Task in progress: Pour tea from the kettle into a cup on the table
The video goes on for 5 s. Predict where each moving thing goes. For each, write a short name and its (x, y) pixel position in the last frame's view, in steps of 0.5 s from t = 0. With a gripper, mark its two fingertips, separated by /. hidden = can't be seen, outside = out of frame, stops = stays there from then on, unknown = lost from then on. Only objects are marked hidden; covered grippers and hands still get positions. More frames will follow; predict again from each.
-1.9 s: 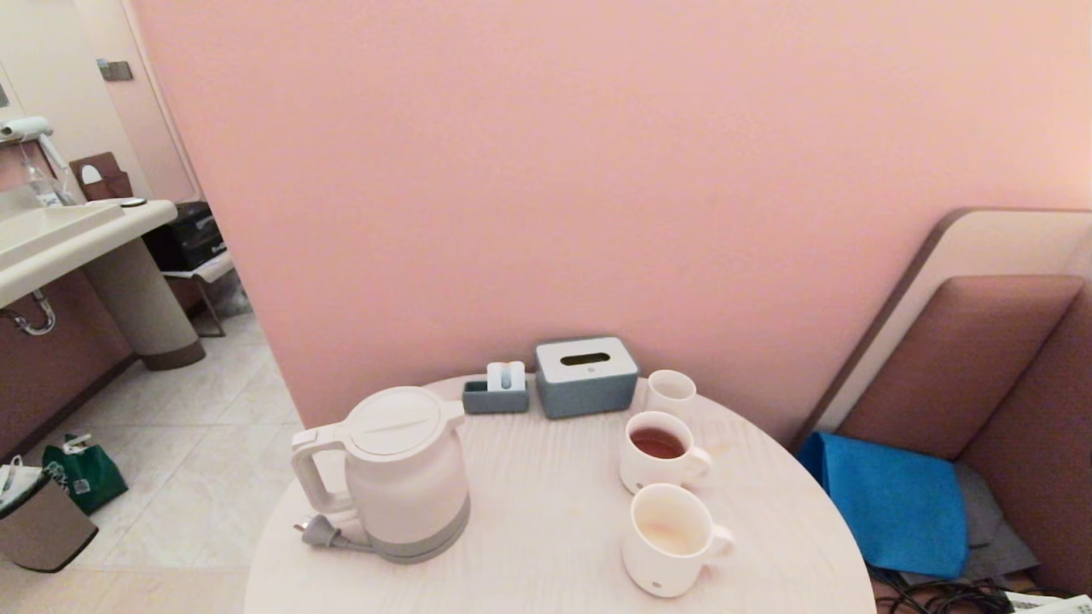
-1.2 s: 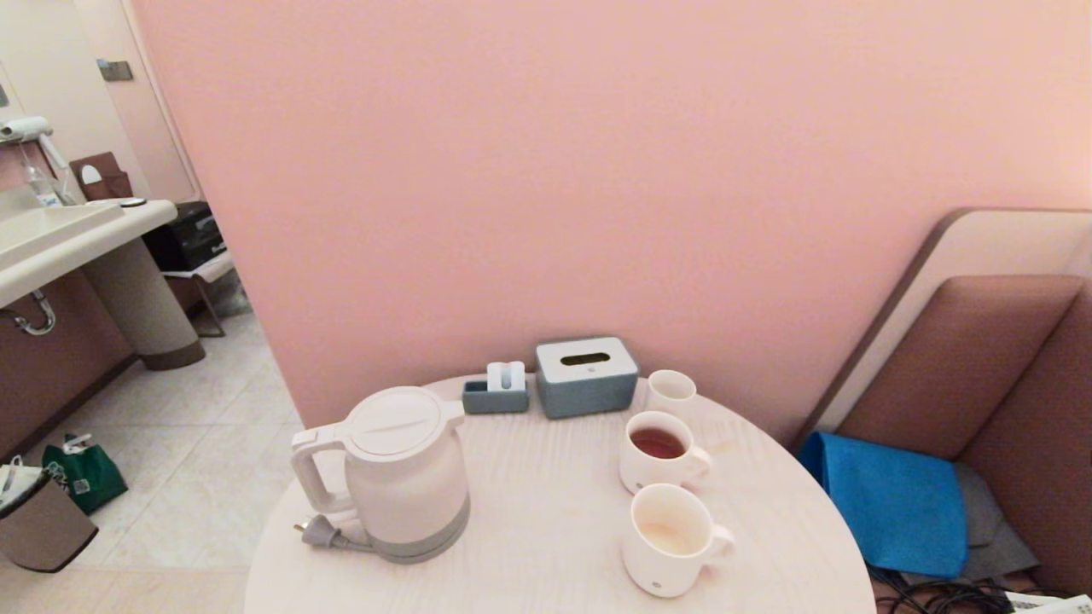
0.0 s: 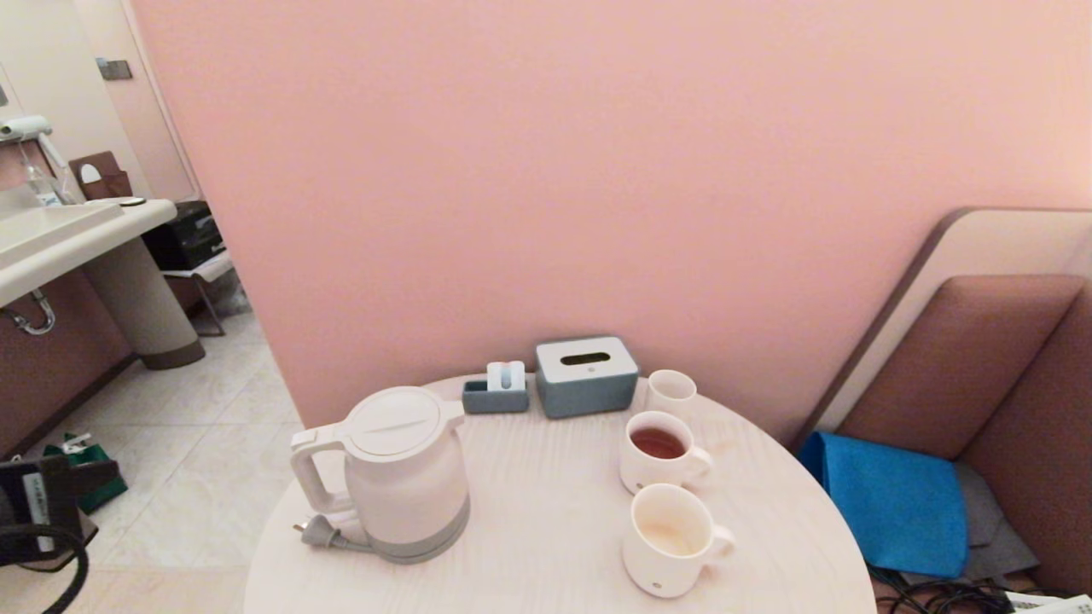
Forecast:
robot's left gripper: (118, 446)/(123, 445) (221, 478)/(225, 477) (277, 497)/(280, 497) (295, 510)/(298, 510) (296, 504)/(300, 504) (298, 495)/(301, 495) (298, 495)/(301, 494) (288, 490)/(292, 490) (291, 491)/(294, 491) (295, 482)/(299, 482) (286, 479)/(313, 477)

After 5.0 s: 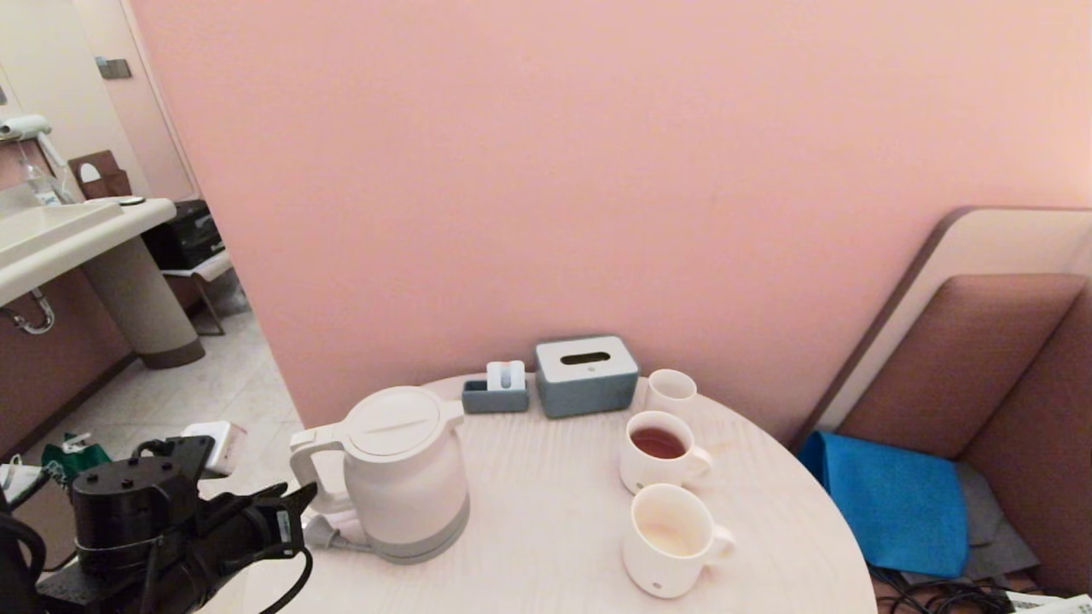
white electric kettle: (398, 472) (398, 472) (398, 472) (399, 472) (402, 471) (401, 471) (400, 471) (390, 471) (389, 471) (391, 442) (399, 424)
robot's left gripper: (286, 479)/(313, 477) (266, 483)/(329, 480) (267, 484)/(341, 481) (274, 462)/(349, 458) (280, 448)/(354, 444) (279, 444)/(354, 440) (278, 437)/(341, 431) (302, 436)/(316, 435) (304, 434)/(319, 433) (308, 392)/(322, 390) (311, 367)/(326, 366)

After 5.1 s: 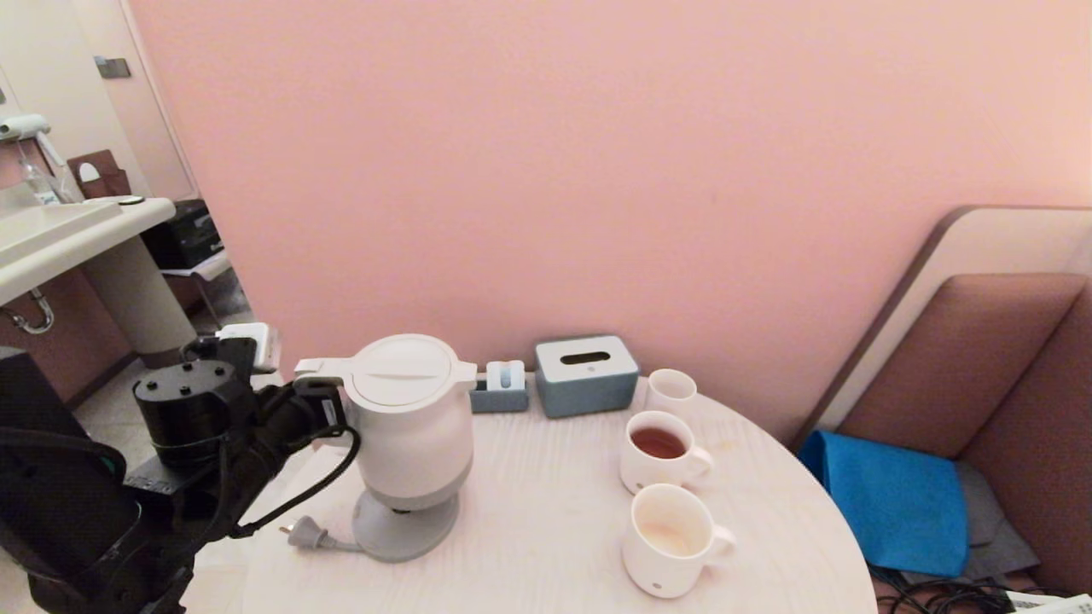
white electric kettle: (401, 420) (440, 395) (486, 387) (516, 403) (544, 448) (558, 461) (560, 458) (561, 451) (564, 449) (571, 447) (576, 441)
robot's left gripper: (314, 363)/(329, 362) (352, 318)/(369, 319) (398, 289)/(415, 293) (441, 308)/(457, 312) (484, 357)/(499, 363) (502, 368)/(516, 375) (508, 354)/(522, 362) (515, 341)/(529, 350) (522, 340)/(534, 350) (539, 337)/(550, 348) (554, 330)/(564, 342)

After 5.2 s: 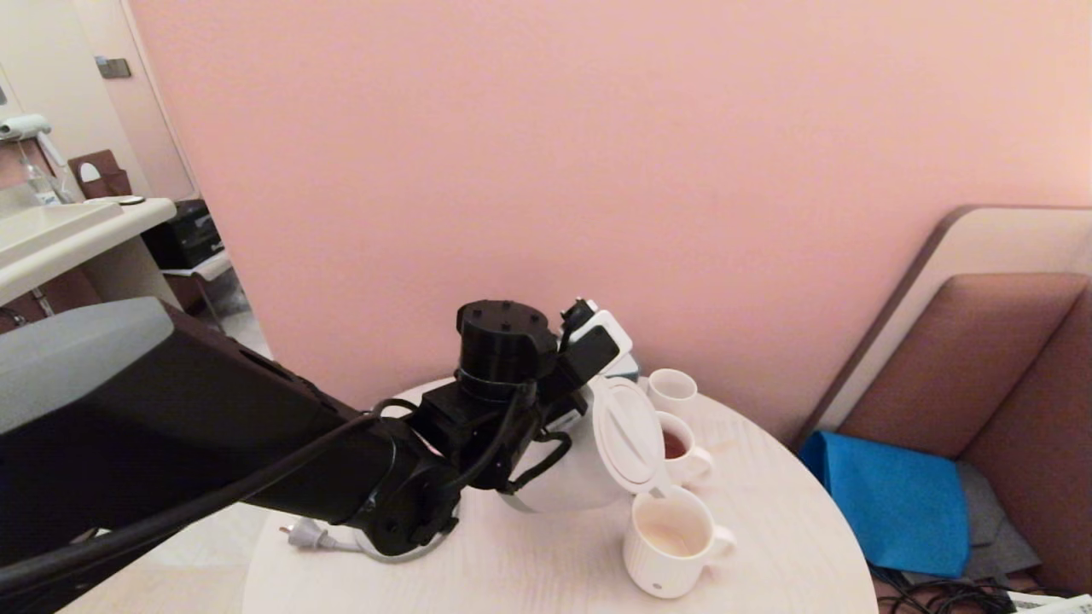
white electric kettle: (578, 438) (582, 432) (589, 425) (593, 426) (598, 430) (602, 434) (603, 433) (593, 435) (570, 443) (568, 430) (506, 429)
robot's left gripper: (559, 327)/(570, 339) (564, 322)/(574, 335) (578, 309)/(586, 323) (588, 313)/(596, 327) (594, 319)/(600, 333) (595, 322)/(602, 336) (596, 323)/(602, 338) (583, 314)/(591, 328) (530, 343)/(542, 352) (503, 338)/(517, 342) (419, 323)/(434, 324)

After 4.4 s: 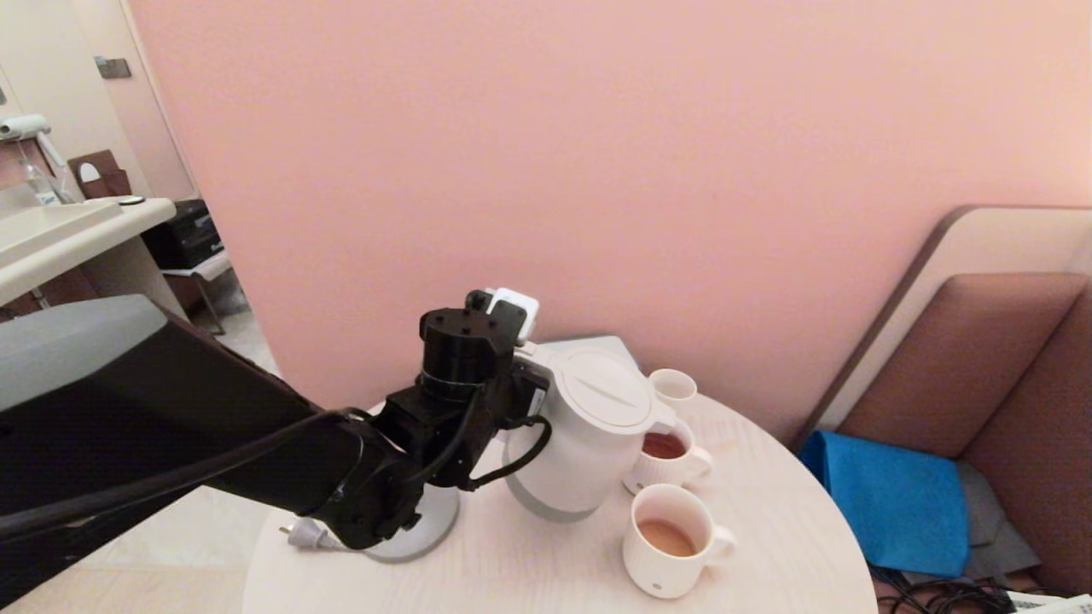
white electric kettle: (580, 430) (518, 429) (457, 429) (399, 430) (389, 463) stops
robot's left gripper: (512, 339)/(526, 344) (429, 319)/(445, 320) (354, 341)/(369, 341) (308, 379)/(324, 377) (300, 424)/(315, 421) (301, 439)/(316, 436) (301, 443)/(316, 440) (290, 449)/(323, 444) (270, 454)/(334, 444) (243, 462)/(325, 450) (224, 462)/(307, 455)

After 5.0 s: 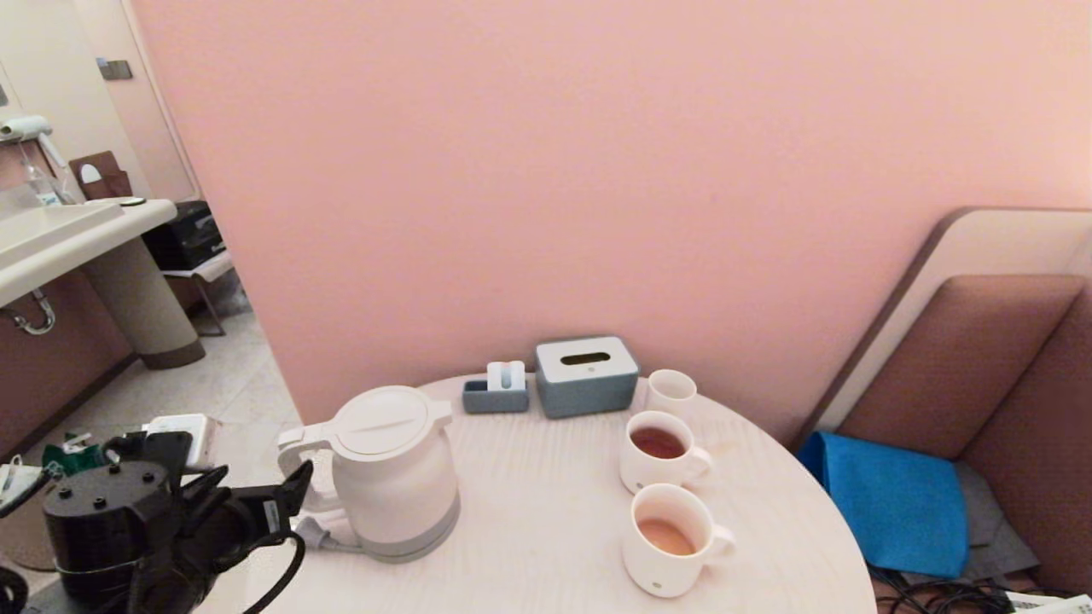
white electric kettle: (386, 471) (386, 471) (386, 471) (386, 471) (386, 471) (386, 471) (386, 471) (386, 471) (383, 463) (374, 436) (372, 433)
robot's left gripper: (224, 462)/(307, 455) (234, 461)/(239, 461) (165, 473)/(170, 474) outside outside outside stops

